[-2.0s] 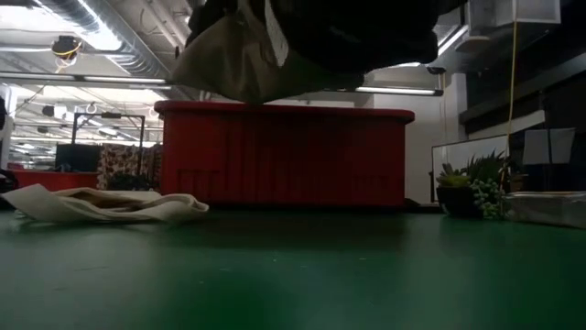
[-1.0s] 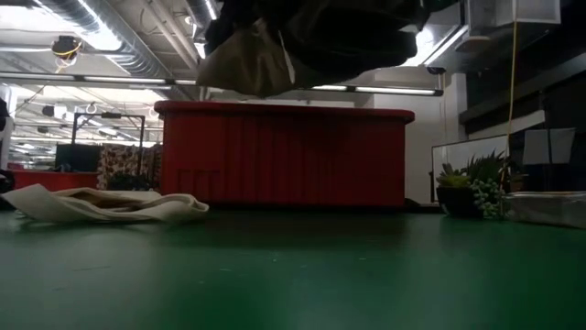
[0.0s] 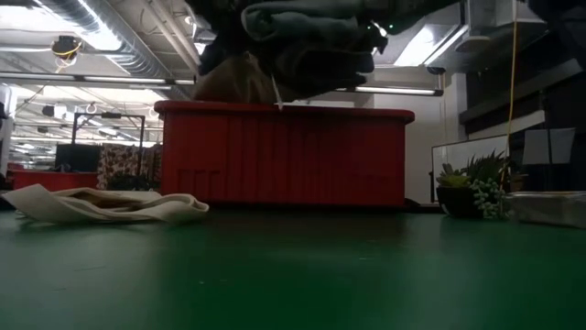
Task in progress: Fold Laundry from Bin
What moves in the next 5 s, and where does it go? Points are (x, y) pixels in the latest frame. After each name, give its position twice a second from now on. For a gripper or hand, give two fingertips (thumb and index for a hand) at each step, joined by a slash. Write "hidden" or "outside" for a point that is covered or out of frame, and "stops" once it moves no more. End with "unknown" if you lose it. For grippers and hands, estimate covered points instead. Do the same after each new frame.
stack of folded clothes: (291, 48) (294, 57) (301, 63) (309, 69) (312, 78) (313, 88) (312, 95) (309, 104) (307, 112) (307, 115) (307, 117)
left gripper: (258, 66)/(263, 53) (267, 81)/(272, 68) (277, 93)/(281, 81) (284, 100)/(288, 88) (287, 106)/(291, 95) (286, 112)/(291, 101) (285, 115)/(289, 104) (282, 119)/(287, 109) (278, 122)/(285, 112) (268, 121)/(279, 112) (254, 113)/(260, 107)
right gripper: (334, 46)/(330, 32) (327, 63)/(322, 49) (327, 78)/(322, 64) (330, 89)/(325, 75) (330, 102)/(325, 89) (330, 113)/(325, 102) (329, 120)/(324, 109) (328, 125)/(323, 114) (329, 128)/(323, 117) (332, 126)/(326, 116) (325, 113)/(321, 106)
human hand: outside outside outside outside outside outside (413, 22)/(417, 4) (417, 38)/(435, 7) (424, 46)/(448, 9) (441, 39)/(470, 9) outside

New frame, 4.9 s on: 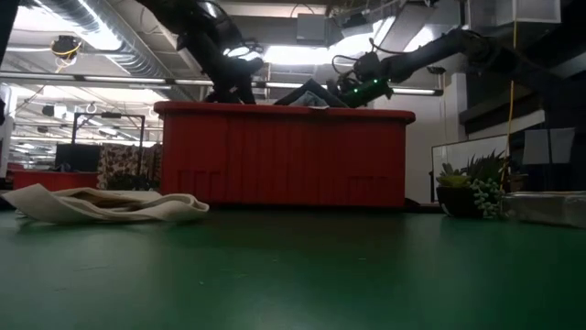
stack of folded clothes: (307, 117) (307, 117) (307, 117) (307, 118) (307, 121) (306, 125) (305, 129) (305, 131) (305, 134) hidden hidden
left gripper: (251, 115)/(257, 109) (267, 105)/(273, 100) (280, 98)/(285, 93) (280, 99)/(285, 95) (279, 100)/(285, 95) (279, 100)/(285, 95) (280, 99)/(285, 94) (283, 95)/(288, 91) (281, 98)/(287, 93) (269, 111)/(279, 107) (258, 125)/(270, 120)
right gripper: (325, 115)/(320, 108) (327, 105)/(321, 100) (332, 99)/(327, 94) (348, 107)/(344, 104) (351, 119)/(345, 117) (345, 125)/(340, 123) (338, 130)/(333, 127) (332, 129)/(327, 127) (341, 134)/(336, 131) (335, 136)/(329, 133) (329, 138)/(323, 135)

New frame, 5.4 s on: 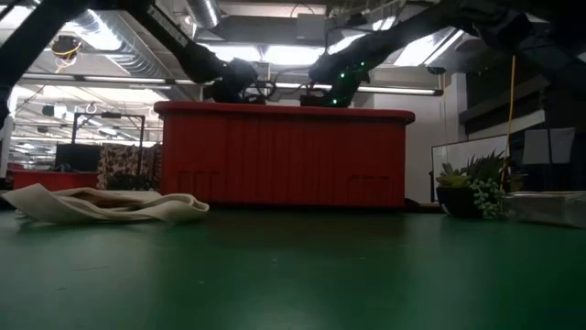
left gripper: (249, 136)/(264, 131) (253, 131)/(268, 127) (257, 127)/(272, 123) (263, 127)/(276, 123) (260, 136)/(271, 133) (254, 143)/(263, 139) (261, 81)/(268, 75) outside outside outside (161, 40)/(162, 34)
right gripper: (324, 139)/(318, 137) (321, 132)/(315, 130) (318, 126)/(312, 123) (319, 125)/(313, 122) (332, 137)/(326, 135) (339, 139)/(332, 137) (342, 82)/(336, 79) outside outside (458, 28)/(455, 22) (461, 69)/(460, 63)

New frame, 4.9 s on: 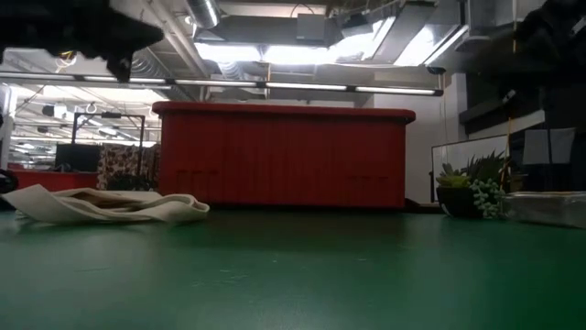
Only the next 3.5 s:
left gripper: (162, 38)/(163, 32) (157, 49)/(158, 43) (152, 61)/(153, 55) (147, 72)/(148, 66) (147, 72)/(148, 66) (147, 71)/(148, 65) (147, 65)/(148, 58) (147, 59)/(147, 52)

